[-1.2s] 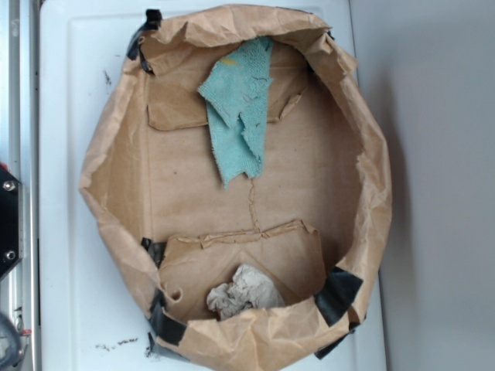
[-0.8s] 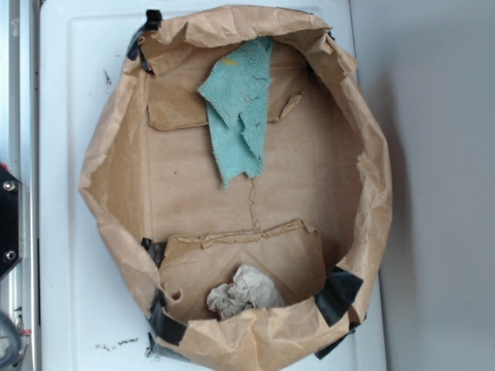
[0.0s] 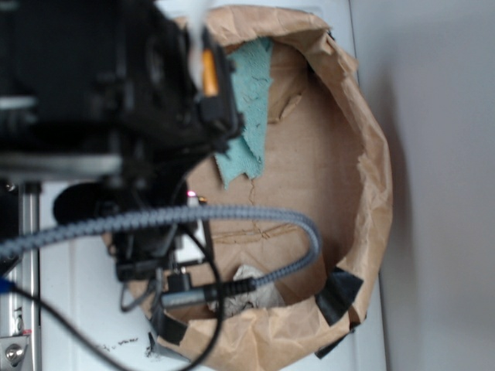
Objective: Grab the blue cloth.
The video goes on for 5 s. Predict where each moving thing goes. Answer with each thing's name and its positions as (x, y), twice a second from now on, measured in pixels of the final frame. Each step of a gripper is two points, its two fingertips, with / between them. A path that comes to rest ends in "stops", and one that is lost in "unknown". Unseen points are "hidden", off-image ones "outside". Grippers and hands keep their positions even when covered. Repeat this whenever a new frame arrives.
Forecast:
robot's right gripper: (178, 101)/(203, 219) (197, 104)/(225, 213) (240, 114)/(269, 189) (241, 114)/(270, 187) (237, 110)/(276, 168) (226, 112)/(263, 165) (238, 121)/(259, 149) (254, 130)/(264, 145) (243, 133)/(253, 149) (185, 121)/(195, 142) (171, 90)/(197, 139)

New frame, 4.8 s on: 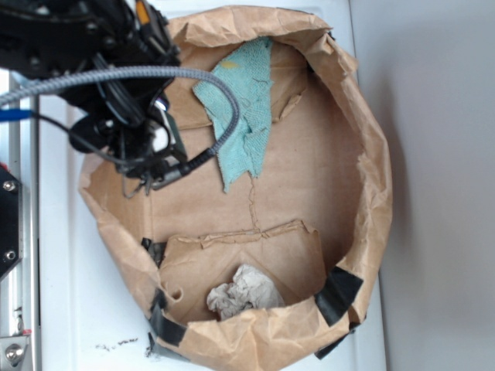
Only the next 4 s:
robot's right gripper: (161, 110)/(176, 146) (196, 80)/(230, 143) (212, 95)/(243, 156) (216, 108)/(243, 167) (230, 103)/(254, 164) (229, 104)/(253, 164) (236, 108)/(254, 154) (238, 120)/(246, 141) (231, 130)/(237, 147)

